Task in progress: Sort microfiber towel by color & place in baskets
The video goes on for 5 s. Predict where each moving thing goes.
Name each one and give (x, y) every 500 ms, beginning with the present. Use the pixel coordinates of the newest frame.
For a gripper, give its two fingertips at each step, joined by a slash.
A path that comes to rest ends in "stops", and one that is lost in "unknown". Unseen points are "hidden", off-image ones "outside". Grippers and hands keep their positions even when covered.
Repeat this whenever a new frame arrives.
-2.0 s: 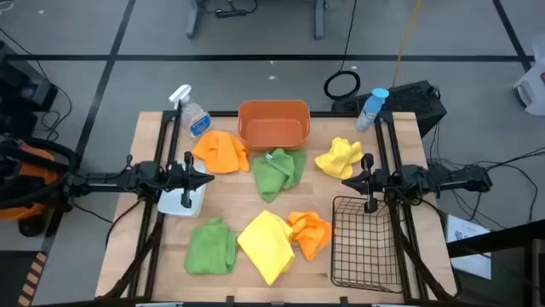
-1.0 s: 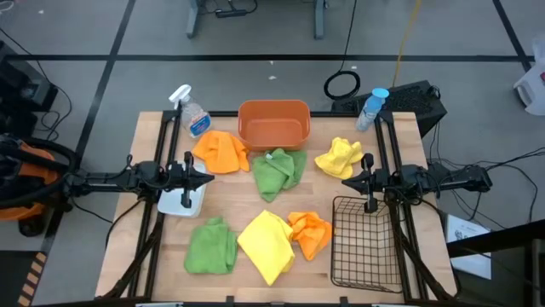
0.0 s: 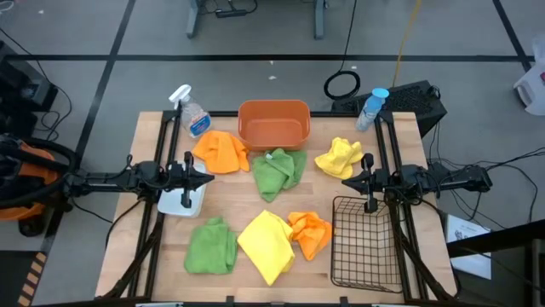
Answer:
robot's left gripper: (214, 179)/(214, 179) (214, 179)/(214, 179) (214, 179)/(214, 179) (214, 179)/(214, 179) (214, 179)/(214, 179) (214, 179)/(214, 179) (208, 173)/(208, 173) (202, 163)/(202, 163) (208, 154)/(208, 154) (220, 152)/(220, 152) (233, 159)/(233, 159)

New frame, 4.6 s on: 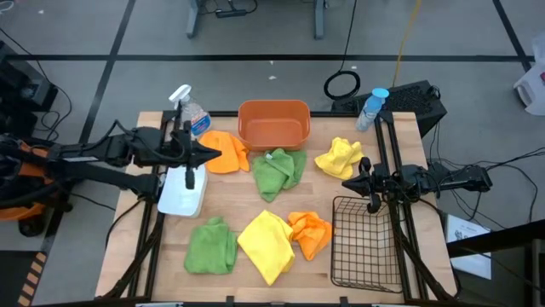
robot's left gripper: (223, 153)/(223, 153) (235, 159)/(235, 159) (242, 158)/(242, 159) (245, 159)/(245, 160) (250, 169)/(250, 169) (237, 193)/(237, 194) (218, 216)/(218, 216) (220, 216)/(220, 221) (222, 213)/(221, 225) (224, 222)/(222, 235) (225, 225)/(224, 237)
robot's right gripper: (342, 184)/(342, 184) (346, 179)/(346, 179) (354, 164)/(354, 164) (340, 168)/(340, 168) (326, 177)/(326, 177) (308, 182)/(308, 182) (297, 196)/(297, 196) (294, 199)/(294, 199) stops

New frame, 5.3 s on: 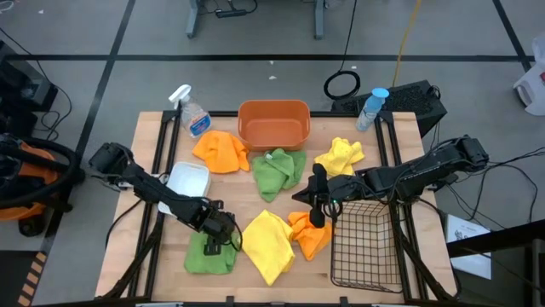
green microfiber towel: (211, 249) (215, 253) (215, 253) (227, 234) (239, 213) (250, 191) (255, 201) (255, 204) (257, 205) (261, 207) (264, 203)
robot's left gripper: (225, 227)/(224, 239) (229, 233)/(228, 243) (227, 241)/(226, 242) (230, 232)/(230, 232) (237, 192)/(237, 193) (250, 182)/(250, 183) (259, 192)/(259, 192) (259, 194)/(260, 195) (258, 193)/(259, 199) (253, 207)/(254, 224) (257, 212)/(261, 231)
robot's right gripper: (292, 198)/(292, 198) (294, 199)/(294, 199) (294, 199)/(294, 199) (294, 202)/(294, 202) (286, 201)/(286, 201) (273, 197)/(274, 193) (264, 205)/(270, 186) (262, 203)/(266, 194) (264, 208)/(264, 208) (269, 207)/(269, 207) (268, 199)/(269, 199)

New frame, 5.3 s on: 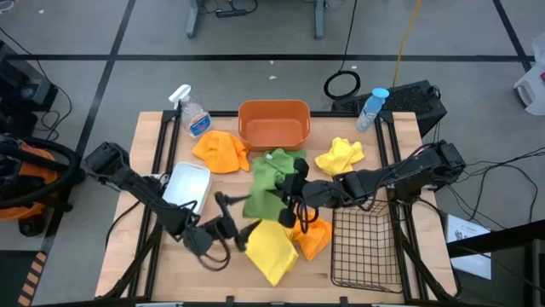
green microfiber towel: (264, 197) (269, 177) (268, 159) (266, 141) (265, 123) (271, 120) (275, 120) (275, 125) (275, 128) stops
robot's left gripper: (252, 194)/(263, 218) (258, 168)/(267, 182) (261, 162)/(261, 163) (254, 141)/(254, 142) (257, 119)/(257, 119) (266, 110)/(267, 110) (268, 118)/(269, 118) (273, 122)/(274, 123) (272, 126)/(273, 127) (270, 123)/(271, 124) (263, 127)/(267, 134)
robot's right gripper: (267, 187)/(267, 187) (266, 183)/(266, 183) (275, 165)/(276, 160) (285, 161)/(289, 152) (282, 167)/(286, 159) (290, 169)/(294, 161) (309, 161)/(314, 153) stops

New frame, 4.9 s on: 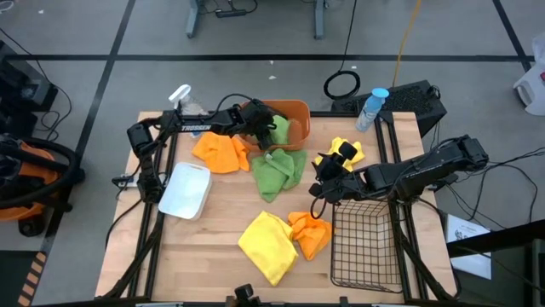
robot's left gripper: (266, 125)/(269, 131) (259, 126)/(264, 137) (265, 121)/(269, 128) (268, 132)/(268, 133) (269, 134)/(269, 135) (270, 131)/(270, 132) (275, 178)/(275, 179) (272, 175)/(273, 188) (275, 172)/(279, 191) (275, 179)/(279, 191) (276, 182)/(277, 183)

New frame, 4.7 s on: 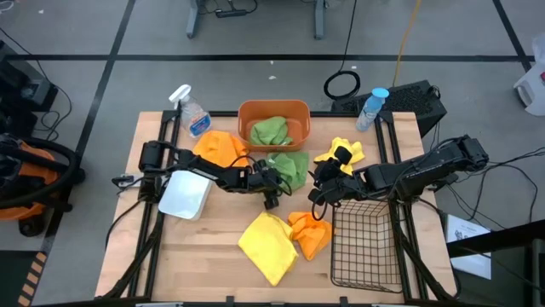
green microfiber towel with tag: (284, 172) (284, 175) (283, 177) (282, 180) (282, 175) (282, 167) (279, 155) (275, 139) (270, 123) (270, 121) (273, 128)
robot's left gripper: (276, 181)/(278, 188) (274, 181)/(274, 182) (274, 179)/(274, 181) (278, 181)/(278, 183) (278, 172)/(278, 174) (281, 161)/(281, 163) (275, 146)/(275, 148) (266, 119)/(267, 121) (263, 101)/(264, 103) (268, 104)/(268, 106) (272, 114)/(272, 116)
robot's right gripper: (308, 171)/(313, 163) (309, 172)/(313, 164) (296, 184)/(300, 176) (286, 186)/(287, 183) (293, 176)/(293, 176) (291, 181)/(291, 181) (289, 181)/(289, 181) (294, 176)/(294, 176) (299, 178)/(299, 178) stops

